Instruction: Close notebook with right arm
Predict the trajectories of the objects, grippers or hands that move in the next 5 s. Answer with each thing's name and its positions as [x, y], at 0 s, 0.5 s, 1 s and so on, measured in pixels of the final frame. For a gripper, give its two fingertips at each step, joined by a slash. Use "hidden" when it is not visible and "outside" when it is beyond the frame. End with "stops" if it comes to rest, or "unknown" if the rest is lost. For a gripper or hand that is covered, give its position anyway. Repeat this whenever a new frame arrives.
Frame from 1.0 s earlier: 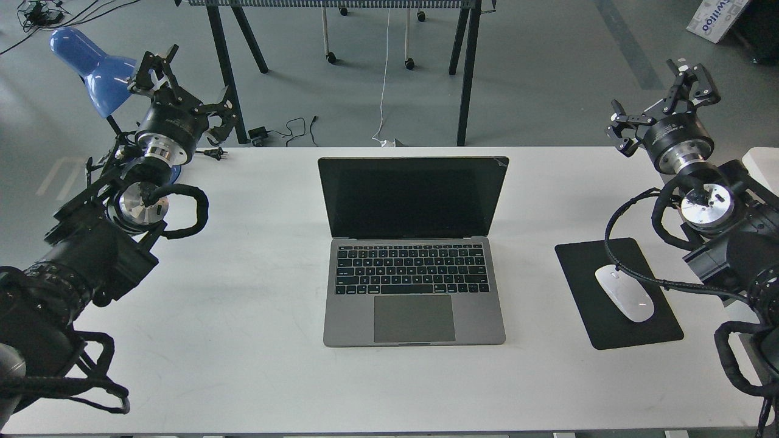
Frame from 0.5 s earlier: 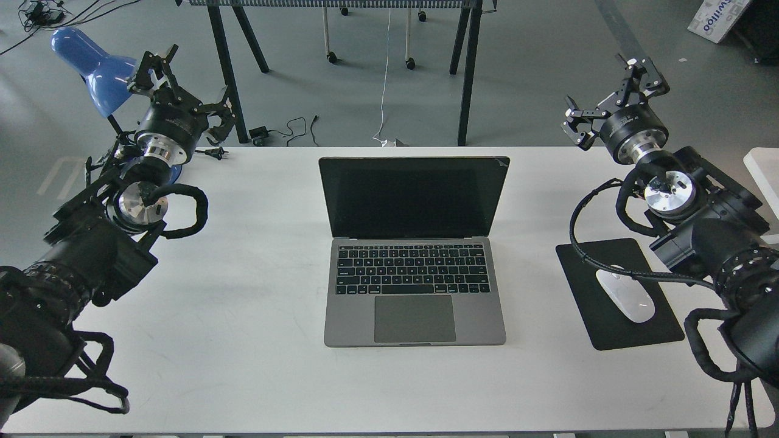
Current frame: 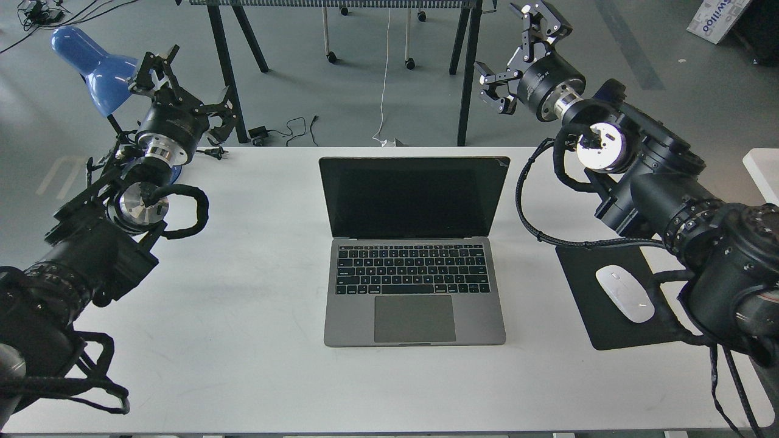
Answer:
gray laptop: [414, 251] [414, 251] [414, 251] [414, 254] [414, 266] [413, 286] stops
robot's right gripper: [518, 6]/[486, 58] [495, 39]/[471, 90] [460, 62]/[440, 116] [474, 97]/[457, 151] [477, 122]/[463, 178] [479, 173]/[469, 227] [478, 209]/[472, 261] [472, 256]/[470, 306] [469, 269]/[468, 318] [483, 222]/[474, 272] [608, 42]/[561, 91]

